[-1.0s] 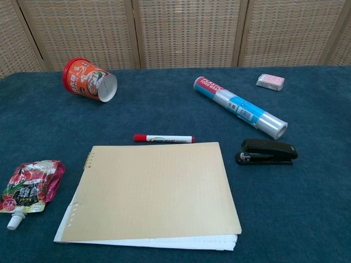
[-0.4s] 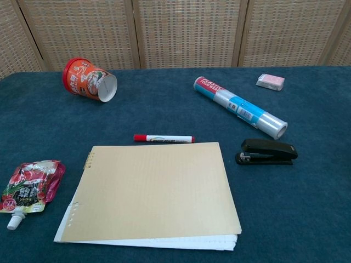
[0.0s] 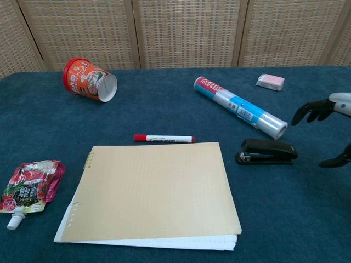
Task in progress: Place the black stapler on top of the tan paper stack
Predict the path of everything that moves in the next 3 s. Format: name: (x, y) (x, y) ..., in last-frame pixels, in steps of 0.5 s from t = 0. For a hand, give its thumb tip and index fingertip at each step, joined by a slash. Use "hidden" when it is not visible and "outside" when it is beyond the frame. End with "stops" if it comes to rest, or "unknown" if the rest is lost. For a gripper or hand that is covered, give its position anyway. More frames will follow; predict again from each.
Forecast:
black stapler: (267, 152) (267, 152) (267, 152) (266, 152) (225, 125) (151, 165) (149, 189)
five-fingered robot hand: (320, 164)/(292, 124) (283, 173)/(264, 144) (271, 164)/(265, 145) (269, 163)/(264, 145) (233, 139)/(225, 117) (165, 175)/(150, 154) (171, 201)/(124, 155)

